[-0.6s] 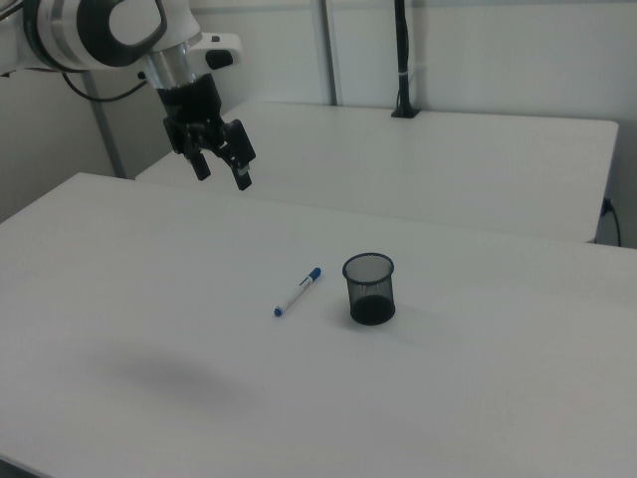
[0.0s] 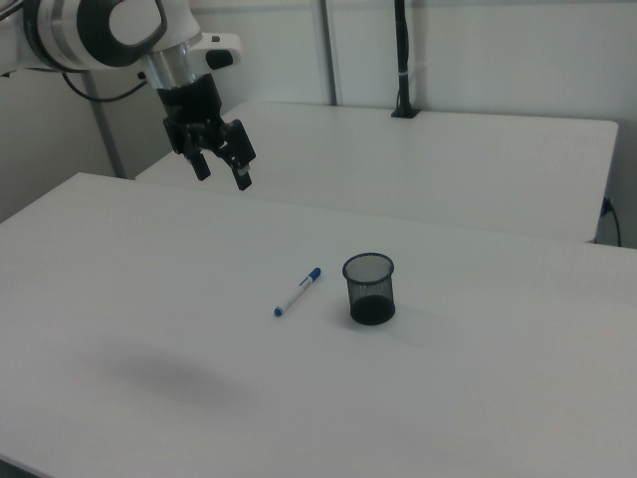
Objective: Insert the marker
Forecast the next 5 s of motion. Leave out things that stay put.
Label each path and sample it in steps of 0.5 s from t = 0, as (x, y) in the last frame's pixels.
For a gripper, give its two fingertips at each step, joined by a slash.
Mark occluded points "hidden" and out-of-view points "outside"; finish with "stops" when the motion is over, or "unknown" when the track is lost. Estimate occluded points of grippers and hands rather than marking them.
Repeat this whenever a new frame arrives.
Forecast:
blue and white marker: (298, 292) (298, 292) (298, 292) (298, 292) (298, 292) (298, 292) (298, 292) (293, 280) (298, 263) (326, 241) (354, 218)
gripper: (246, 186)/(208, 178) (246, 186)/(209, 178) (261, 203)/(219, 198) (304, 233)/(264, 231) (328, 256)/(292, 252) (332, 268)/(300, 258) (327, 273)/(299, 264) (324, 277)/(311, 272) (319, 234)/(315, 231) (348, 174)/(343, 171) (385, 181)/(379, 178)

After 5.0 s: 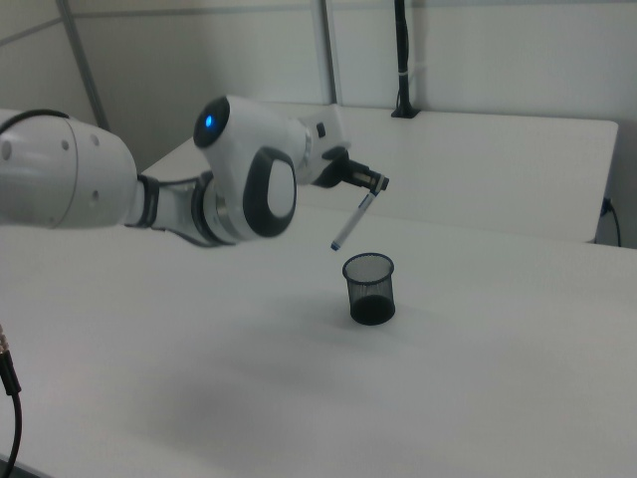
blue and white marker: (357, 216) (357, 229) (362, 238) (369, 245) (376, 251) (377, 266) (378, 281) stops
gripper: (386, 183)/(379, 181) (378, 199)/(371, 197) (390, 195)/(382, 193) (401, 204)/(393, 202) (398, 213)/(391, 211) (392, 227)/(385, 226) (414, 226)/(386, 220) (408, 182)/(370, 171) (348, 170)/(318, 154) (271, 185)/(254, 160) (236, 187)/(207, 168)

